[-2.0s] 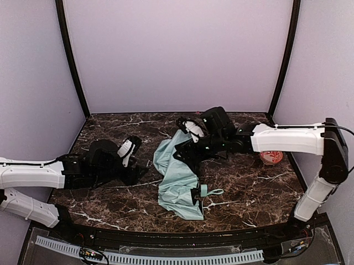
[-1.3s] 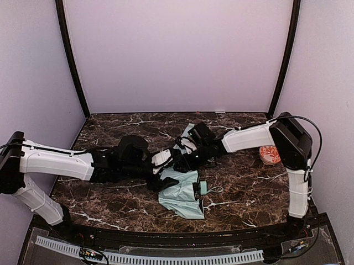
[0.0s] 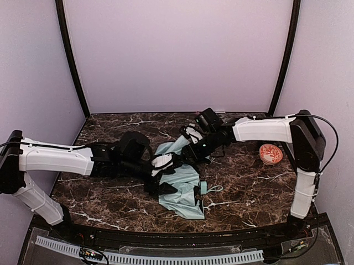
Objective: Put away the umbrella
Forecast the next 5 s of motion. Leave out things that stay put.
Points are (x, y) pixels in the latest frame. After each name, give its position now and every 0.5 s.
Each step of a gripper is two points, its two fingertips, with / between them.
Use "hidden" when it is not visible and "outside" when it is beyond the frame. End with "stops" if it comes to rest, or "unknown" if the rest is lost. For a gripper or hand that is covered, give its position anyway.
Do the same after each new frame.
left gripper: (178, 191)/(174, 188) (179, 180)/(177, 177) (180, 173)/(179, 171) (179, 174)/(178, 172) (176, 176)/(175, 173) (171, 172)/(171, 169) (171, 158)/(169, 156) (176, 168)/(173, 166) (186, 186)/(183, 183) (192, 181)/(191, 179) (179, 175)/(180, 172)
right gripper: (181, 160)/(182, 156) (182, 163)/(183, 160) (187, 164)/(188, 161) (189, 174)/(191, 170) (181, 181)/(184, 179) (181, 167)/(182, 163) (184, 171)/(182, 163) (186, 173)/(184, 164) (187, 172)/(186, 166) (188, 172)/(186, 166) (190, 171)/(186, 164)

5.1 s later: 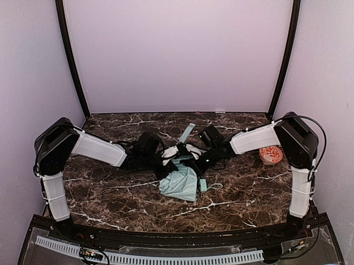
mint green folding umbrella: (183, 170) (184, 169) (184, 168) (183, 168) (183, 167) (186, 167) (187, 167) (186, 167) (188, 171) stops
left gripper: (176, 173)/(177, 171) (174, 175)/(175, 172) (173, 175)/(174, 172) (178, 165)/(176, 162) (183, 175)/(180, 172) (186, 187)/(184, 184) (187, 187)/(184, 184) (187, 187)/(184, 184) (187, 192)/(184, 189) (186, 187)/(182, 184) (185, 171)/(182, 168)
right gripper: (191, 171)/(186, 164) (188, 166)/(188, 161) (187, 172)/(188, 169) (186, 175)/(188, 172) (187, 175)/(188, 171) (191, 171)/(191, 167) (190, 140)/(191, 137) (187, 158)/(187, 150) (198, 168)/(197, 157) (201, 171)/(200, 159) (204, 153)/(205, 149)

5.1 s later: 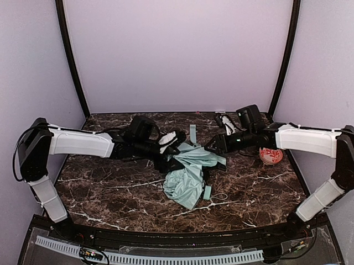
mint green folding umbrella: (190, 172) (189, 165) (192, 169) (188, 171) (186, 172) (185, 172) (184, 172) (184, 171) (184, 169) (194, 151) (209, 110)
left gripper: (185, 167)/(181, 164) (183, 156)/(181, 154) (187, 168)/(186, 165) (184, 173)/(181, 169) (177, 162)/(174, 160) (166, 152)/(163, 149) (156, 144)/(154, 140) (153, 141)/(151, 137) stops
right gripper: (205, 149)/(206, 146) (206, 165)/(206, 162) (211, 162)/(211, 158) (206, 160)/(207, 156) (209, 153)/(211, 150) (197, 150)/(199, 147) (182, 168)/(191, 172) (179, 182)/(191, 191) (183, 181)/(190, 186) (199, 148)/(204, 153) (211, 112)/(217, 119)

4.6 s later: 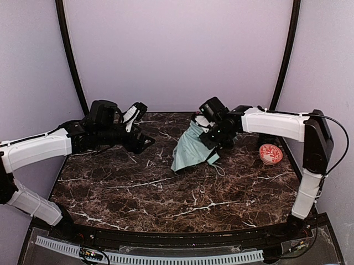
mint green folding umbrella: (196, 147) (205, 121) (188, 166) (183, 179) (181, 181) (181, 181) (180, 181) (175, 181) stops
left gripper: (155, 141)/(153, 139) (154, 141)/(152, 139) (153, 142)/(152, 139) (155, 146)/(153, 143) (160, 156)/(157, 153) (161, 163)/(159, 160) (166, 170)/(163, 167) (173, 168)/(171, 165) (183, 159)/(181, 157) (183, 162)/(181, 159) (180, 158)/(178, 156)
right gripper: (202, 141)/(207, 146) (204, 128)/(211, 133) (182, 185)/(190, 186) (180, 190)/(187, 191) (179, 180)/(182, 181) (184, 155)/(188, 156) (186, 166)/(191, 169) (180, 171)/(184, 174) (184, 170)/(187, 173) (181, 165)/(184, 168) (179, 172)/(182, 174)

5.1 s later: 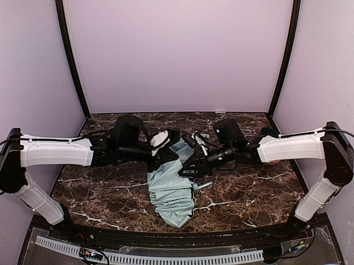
mint green folding umbrella: (173, 181) (173, 181) (173, 181) (173, 181) (173, 181) (174, 181) (176, 180) (179, 179) (180, 178) (180, 178) (180, 174)
left gripper: (179, 158)/(178, 156) (169, 162)/(167, 160) (157, 172)/(156, 170) (156, 179)/(154, 177) (160, 179)/(158, 177) (163, 173)/(162, 171) (165, 176)/(164, 174) (164, 180)/(163, 177) stops
right gripper: (179, 173)/(181, 175) (178, 177)/(181, 178) (172, 160)/(175, 162) (165, 163)/(168, 164) (169, 165)/(171, 167) (180, 166)/(182, 168) (187, 167)/(189, 170) (194, 164)/(196, 166) (192, 176)/(195, 181) (186, 200)/(190, 211) (185, 193)/(188, 202)

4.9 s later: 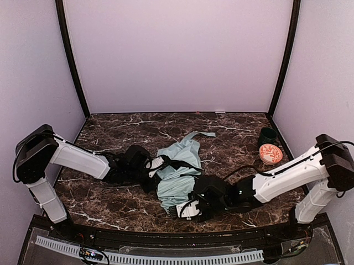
mint green folding umbrella: (180, 176) (178, 167) (171, 162) (170, 162) (171, 159) (172, 157) (173, 156) (173, 158) (176, 163) (178, 164) (180, 164)
left gripper: (163, 182)/(163, 179) (163, 183)/(162, 179) (163, 183)/(161, 180) (165, 183)/(162, 179) (171, 181)/(167, 177) (172, 180)/(168, 177) (168, 177)/(168, 174) (168, 177)/(167, 173) (168, 167)/(166, 164) (170, 168)/(168, 165) (171, 169)/(169, 167)
right gripper: (186, 198)/(189, 209) (180, 171)/(183, 176) (178, 165)/(180, 168) (177, 168)/(179, 171) (177, 168)/(179, 172) (176, 161)/(178, 165) (172, 143)/(175, 146) (175, 157)/(177, 160) (184, 167)/(189, 171) (187, 165)/(191, 169) (188, 153)/(191, 156)

